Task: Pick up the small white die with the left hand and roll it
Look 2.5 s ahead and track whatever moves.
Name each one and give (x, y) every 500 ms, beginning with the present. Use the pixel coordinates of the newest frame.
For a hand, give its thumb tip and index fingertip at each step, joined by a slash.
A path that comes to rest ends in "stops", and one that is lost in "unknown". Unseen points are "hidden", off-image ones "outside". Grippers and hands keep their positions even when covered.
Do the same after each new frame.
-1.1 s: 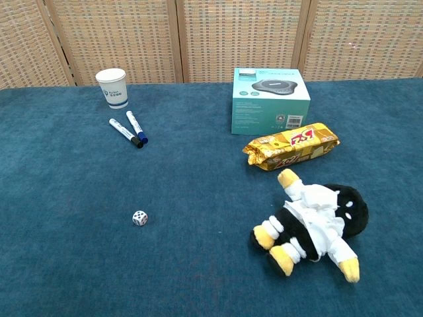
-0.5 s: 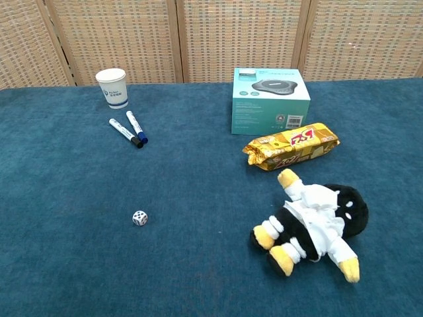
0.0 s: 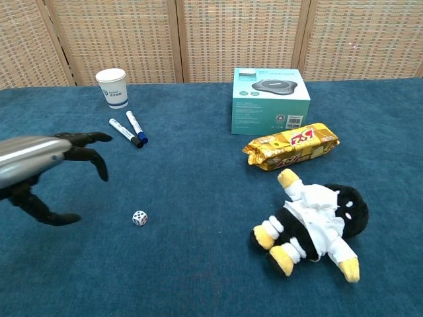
small white die: (139, 218) (139, 218) (140, 218) (139, 211) (134, 181) (139, 158)
left robot hand: (79, 218)/(106, 180) (136, 221)/(151, 195) (138, 223)/(147, 204) (138, 217)/(142, 204) (133, 187)/(137, 174) (112, 102)/(132, 36)

